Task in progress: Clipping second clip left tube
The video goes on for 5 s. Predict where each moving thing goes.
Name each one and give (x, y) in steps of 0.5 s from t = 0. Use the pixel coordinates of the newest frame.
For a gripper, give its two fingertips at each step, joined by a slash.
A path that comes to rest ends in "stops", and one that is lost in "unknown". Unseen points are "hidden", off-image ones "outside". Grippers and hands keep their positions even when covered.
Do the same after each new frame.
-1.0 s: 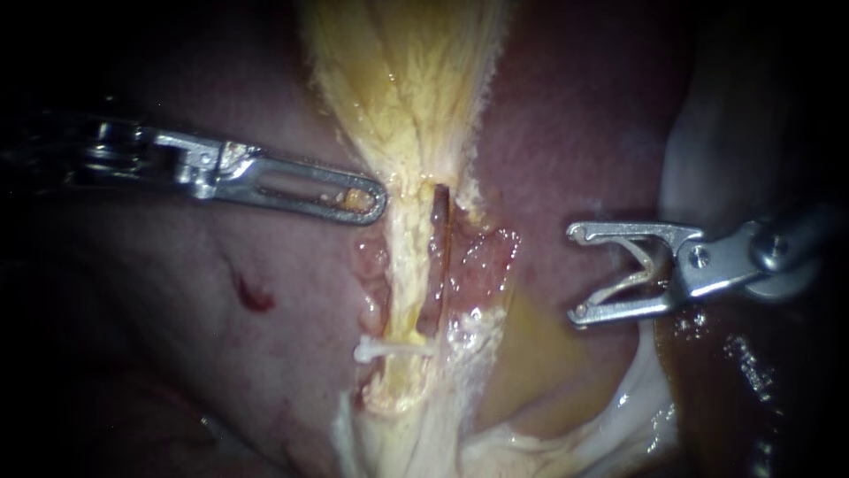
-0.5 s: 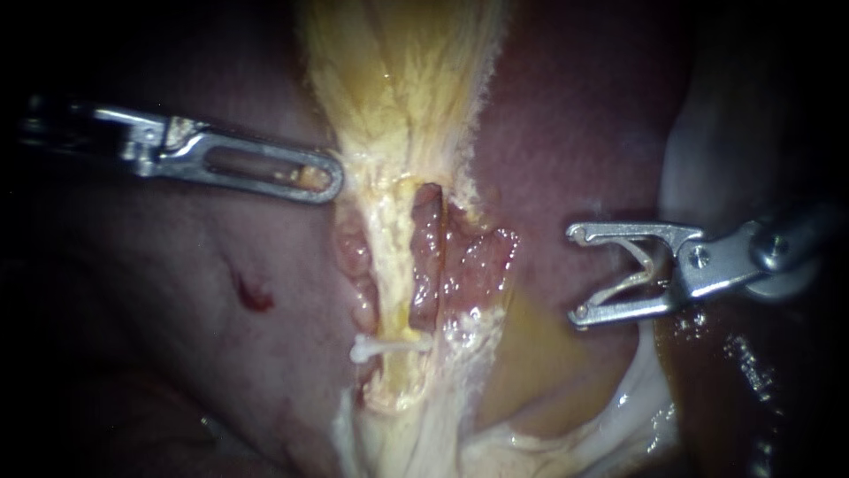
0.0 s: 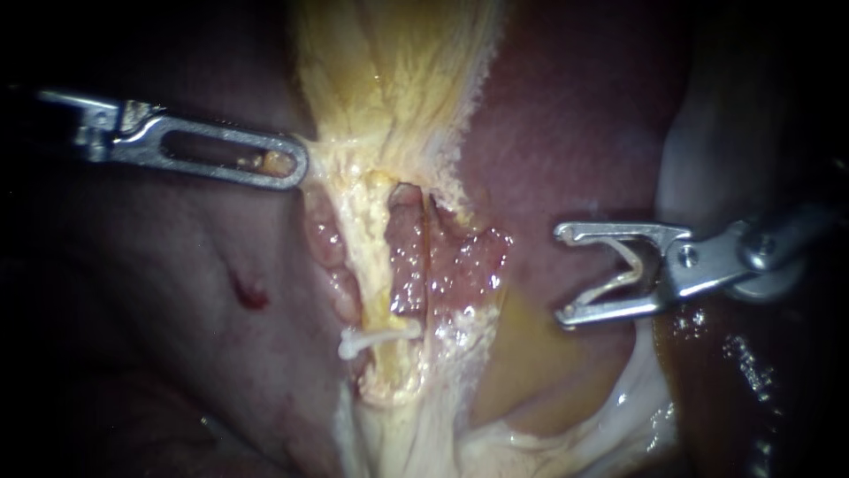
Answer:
white surgical clip: (608, 272) (539, 287) (487, 300) (453, 308) (447, 307) (438, 310) (415, 326) (383, 340) (366, 351) (365, 360) (361, 378)
white locked surgical clip: (378, 337) (379, 337) (379, 337) (379, 337) (379, 337) (379, 338) (377, 340) (367, 346) (361, 351) (359, 357) (353, 370)
pale yellow tube: (375, 279) (377, 279) (377, 279) (377, 279) (377, 280) (377, 280) (375, 281) (366, 285) (360, 289) (358, 294) (354, 304)
right gripper: (556, 231)/(557, 319) (490, 251)/(490, 336) (440, 266)/(437, 347) (407, 276)/(403, 353) (401, 278)/(398, 351) (395, 283)/(391, 354) (376, 297)/(372, 371) (333, 309)/(343, 384) (311, 320)/(323, 394) (308, 330)/(321, 406) (302, 349)/(317, 427)

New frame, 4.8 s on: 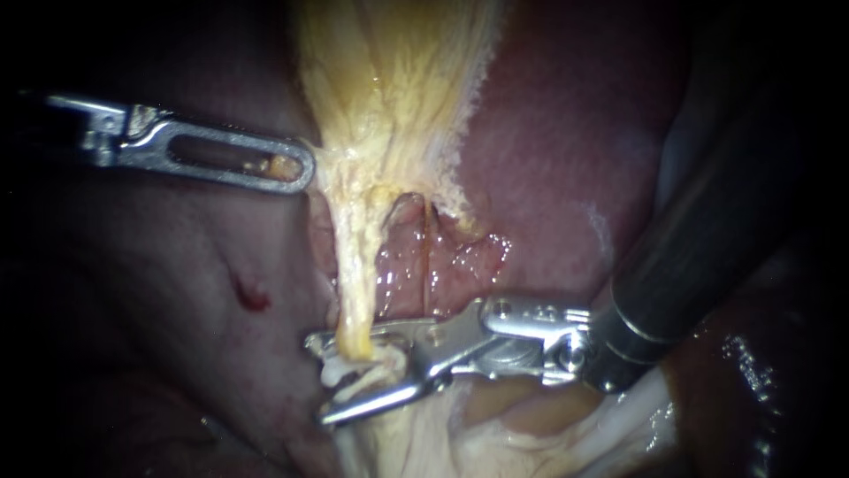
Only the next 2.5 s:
white surgical clip: (365, 370) (356, 389) (352, 390) (349, 390) stops
white locked surgical clip: (357, 364) (348, 380) stops
right gripper: (306, 341)/(321, 418) (295, 360)/(312, 441) (289, 361)/(306, 439) (288, 372)/(302, 424) (286, 381)/(293, 407) (285, 382)/(291, 398)

